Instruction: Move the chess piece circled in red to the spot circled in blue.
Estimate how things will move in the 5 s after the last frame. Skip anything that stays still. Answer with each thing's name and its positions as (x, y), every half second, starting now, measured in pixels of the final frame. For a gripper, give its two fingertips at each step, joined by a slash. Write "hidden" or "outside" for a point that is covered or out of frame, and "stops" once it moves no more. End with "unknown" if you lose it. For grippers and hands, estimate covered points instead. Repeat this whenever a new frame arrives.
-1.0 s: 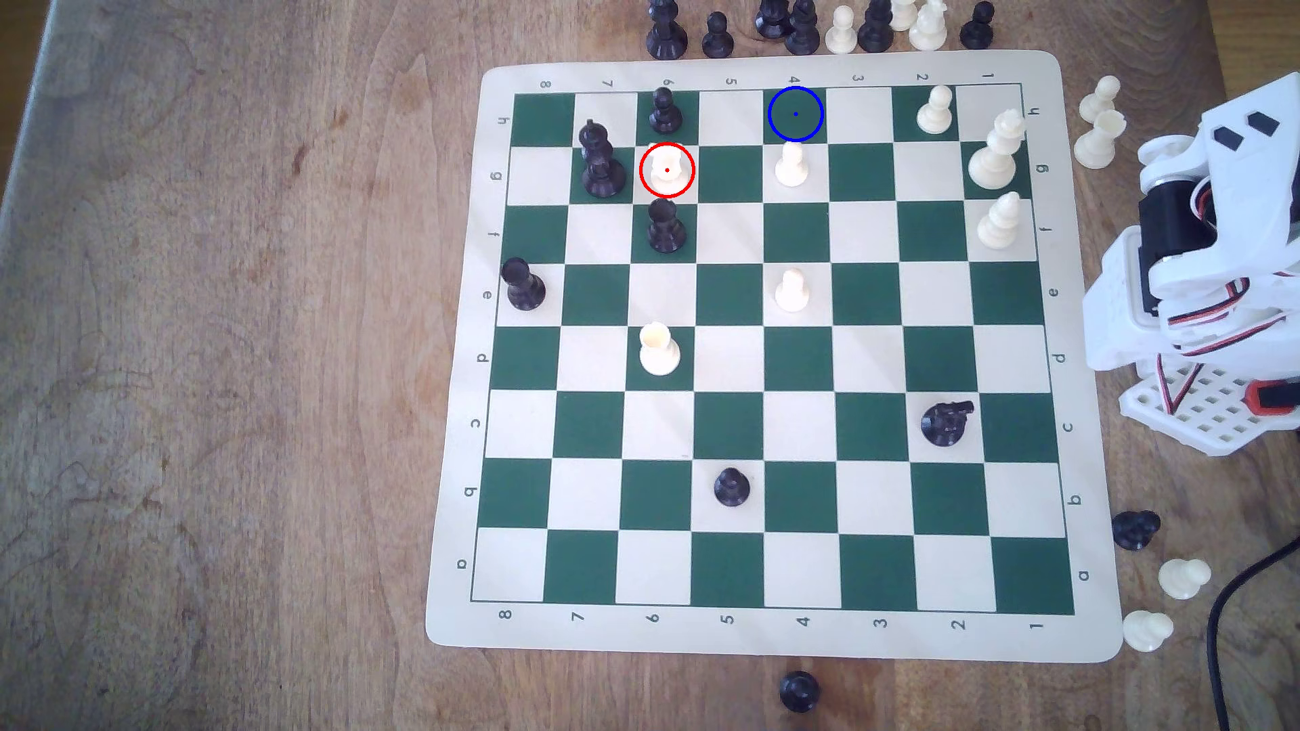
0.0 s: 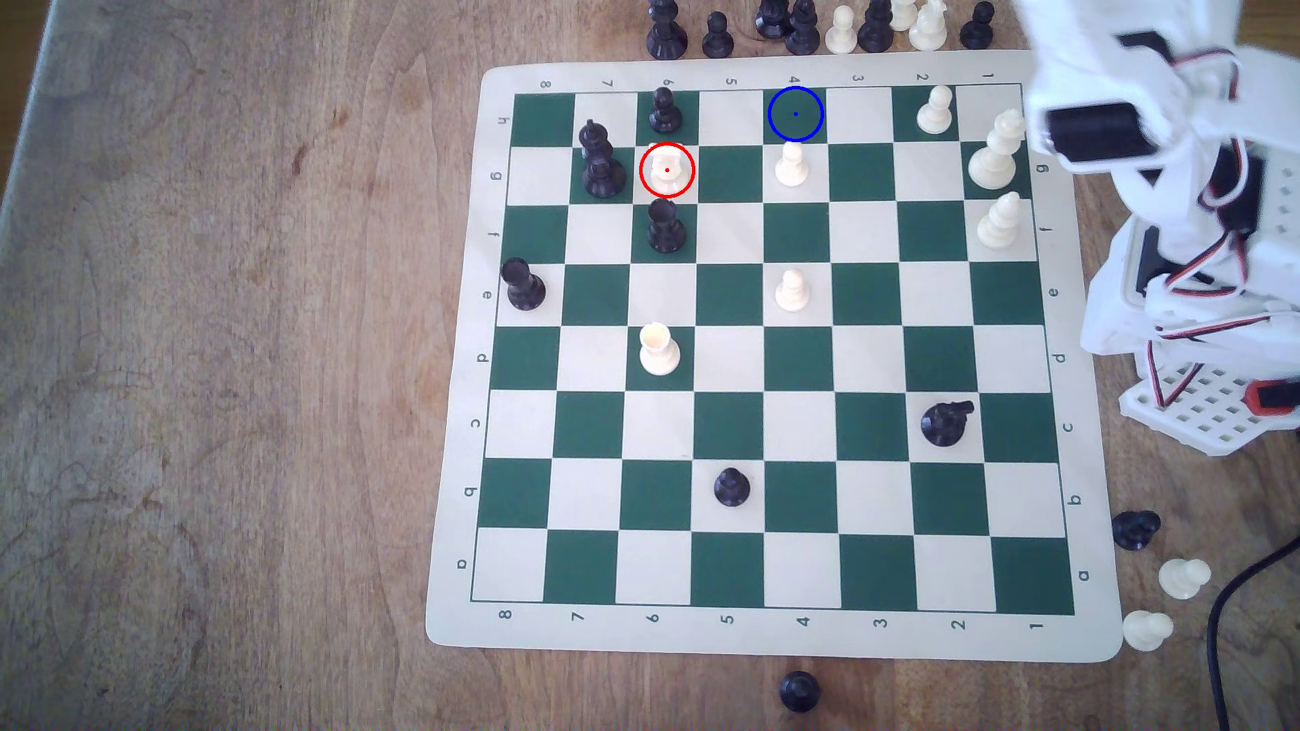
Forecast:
white chess piece: (666, 169) (666, 169) (666, 169) (666, 169) (666, 169) (666, 169) (666, 169) (666, 169) (666, 169) (666, 169) (656, 126)
gripper: outside (828, 89)/(828, 88) (799, 132)/(804, 91) (740, 126)/(737, 94) (703, 164)/(700, 128) (678, 168)/(676, 145) (672, 177)/(671, 155) (667, 161)/(666, 136) (659, 173)/(658, 147) (657, 180)/(657, 175) (641, 150)/(641, 145)

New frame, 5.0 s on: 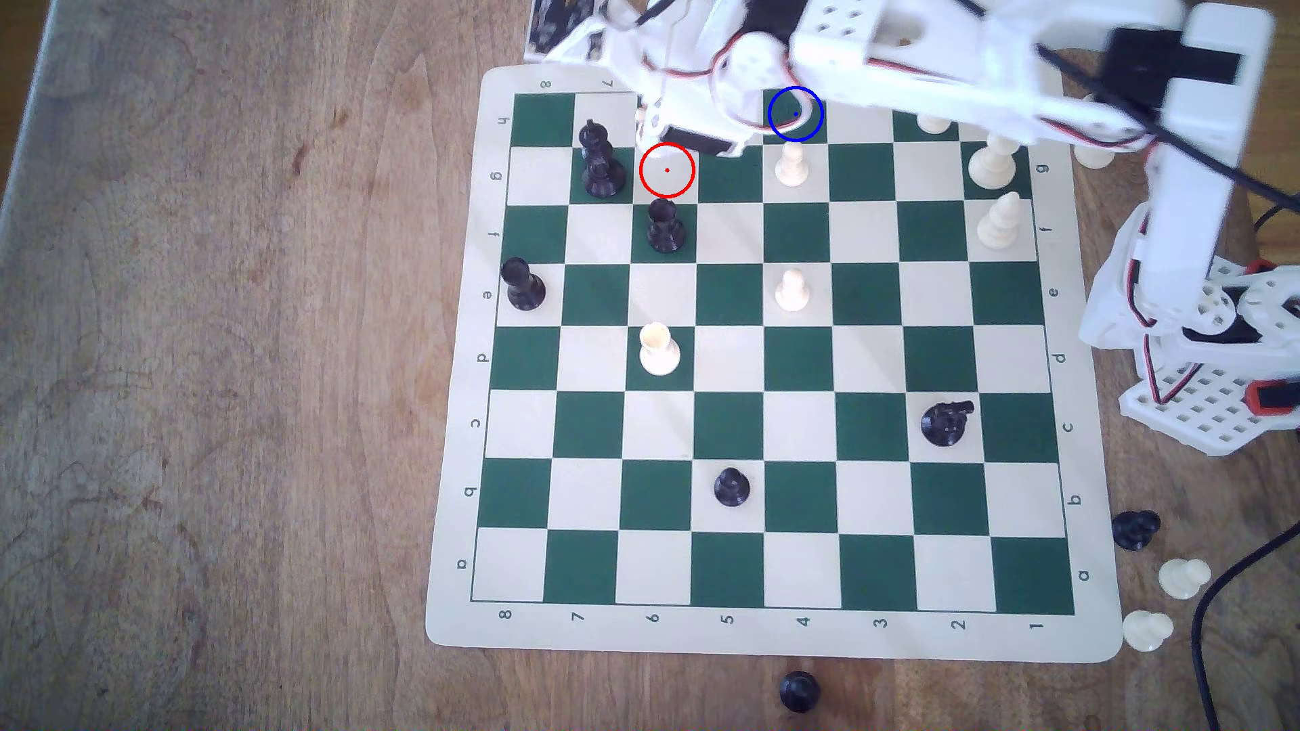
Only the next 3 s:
white chess piece: (656, 126) (745, 79) (764, 93) (783, 106) stops
gripper: (641, 150)/(641, 145) (729, 86)/(730, 81) (757, 60)/(759, 55) (763, 97)/(766, 93) (767, 108)/(769, 103) (769, 112)/(772, 108) (770, 113)/(778, 96)

